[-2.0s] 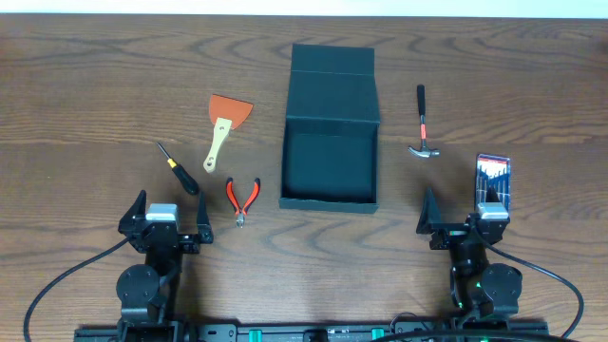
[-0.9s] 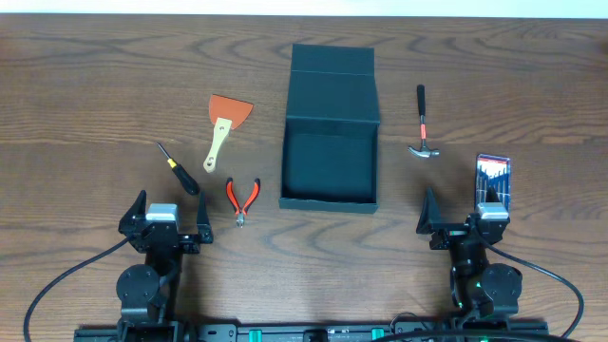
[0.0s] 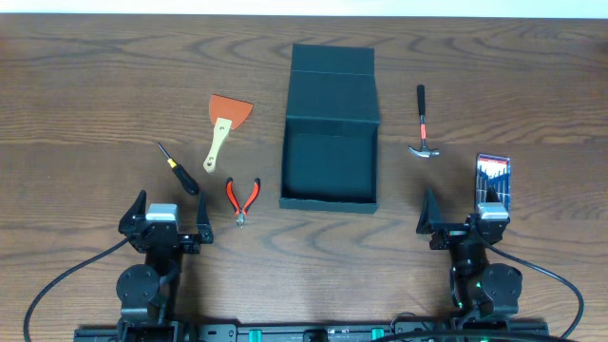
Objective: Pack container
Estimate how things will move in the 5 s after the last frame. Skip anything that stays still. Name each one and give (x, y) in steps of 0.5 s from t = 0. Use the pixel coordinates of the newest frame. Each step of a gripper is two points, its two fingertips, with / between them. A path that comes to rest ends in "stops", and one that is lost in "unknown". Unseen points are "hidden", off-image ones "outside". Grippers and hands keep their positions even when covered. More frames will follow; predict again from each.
robot's right gripper: (428, 190)/(477, 190) (428, 190)/(477, 190) (428, 190)/(477, 190) (428, 189)/(477, 189) (444, 178)/(498, 179) (442, 147)/(497, 150) (447, 156)/(501, 155) (477, 159)/(529, 164) (474, 171)/(520, 180) (470, 173)/(514, 179) (468, 179)/(512, 185)

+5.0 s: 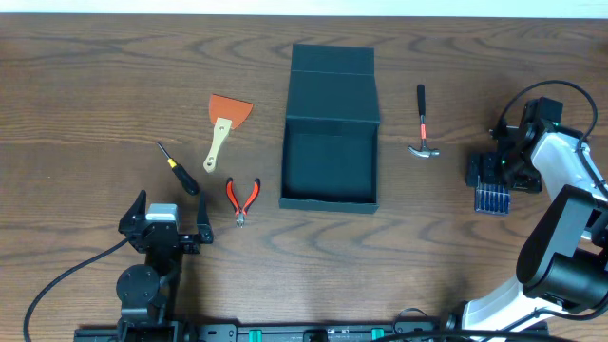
blue precision screwdriver set case: (492, 184) (492, 184) (492, 184) (492, 184) (494, 185) (496, 185) (496, 185) (496, 184) (495, 178) (478, 158) (442, 123)
robot's right gripper: (468, 179)/(512, 185) (474, 186)/(517, 196) (469, 183)/(510, 191) (472, 186)/(509, 193) (477, 188)/(505, 193) (479, 188)/(501, 192) (480, 188)/(501, 192) (479, 187)/(500, 192) (481, 179)/(502, 183) (467, 161)/(489, 163) (428, 133)/(451, 127)

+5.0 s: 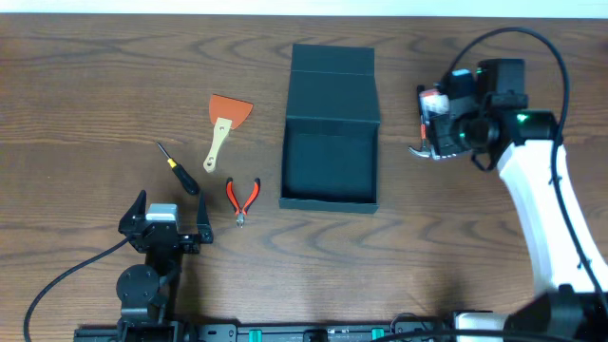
blue precision screwdriver set case: (442, 123) (382, 133) (342, 144) (333, 158) (329, 169) (327, 175) (328, 181) stops
robot's right gripper: (428, 133)/(451, 127) (367, 146)/(387, 132) (335, 161)/(350, 139) (331, 171)/(342, 150) (330, 183)/(337, 162) (326, 184)/(332, 163) (329, 196)/(335, 176) (330, 200)/(336, 180) (328, 201)/(336, 177) (320, 187)/(332, 163) (341, 127)/(365, 112)

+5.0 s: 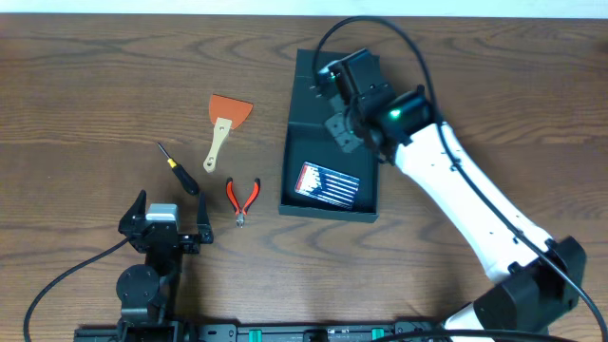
robot's right gripper: (341, 127)/(365, 112) (423, 141)/(460, 142) (430, 148)/(468, 155) (417, 160)/(451, 165) (417, 147)/(449, 151) (413, 138)/(445, 141) (409, 149)/(440, 151) (408, 148)/(439, 150) (393, 144)/(424, 144) (397, 145)/(428, 147) (404, 149)/(434, 152)

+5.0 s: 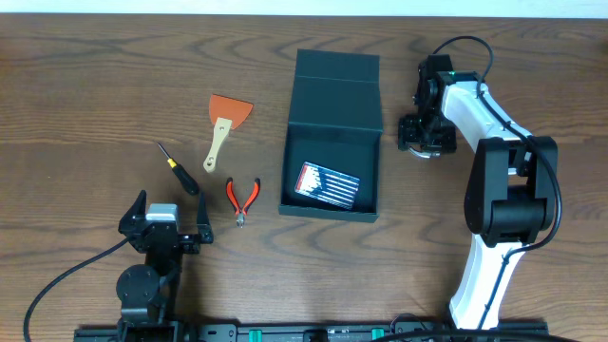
small claw hammer: (423, 122) (424, 122) (424, 122) (425, 123) (425, 123) (425, 123) (425, 122) (429, 119) (432, 116) hidden (394, 84)
robot's right gripper: (404, 149)/(434, 152) (405, 153)/(435, 156) (408, 153)/(433, 155) (412, 153)/(430, 155) (412, 153)/(430, 155) (412, 153)/(430, 155) (412, 154)/(430, 156) (417, 149)/(435, 150) (419, 149)/(438, 150) (428, 123)/(449, 124) (395, 131)/(415, 127)

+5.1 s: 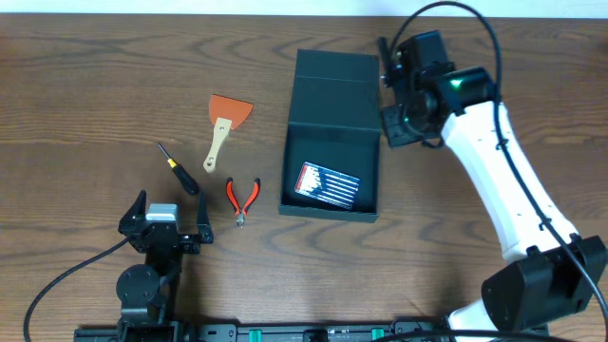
small claw hammer: (394, 84) (352, 107) (333, 123) (325, 136) (327, 159) (329, 168) (330, 166) (330, 163) (331, 161) (332, 155) (332, 149)
robot's right gripper: (386, 134)/(406, 129) (362, 155)/(379, 143) (356, 171)/(368, 155) (357, 177)/(366, 160) (358, 195)/(366, 179) (360, 203)/(368, 187) (359, 201)/(368, 186) (358, 198)/(368, 184) (357, 198)/(368, 184) (356, 194)/(367, 180) (355, 194)/(366, 180)

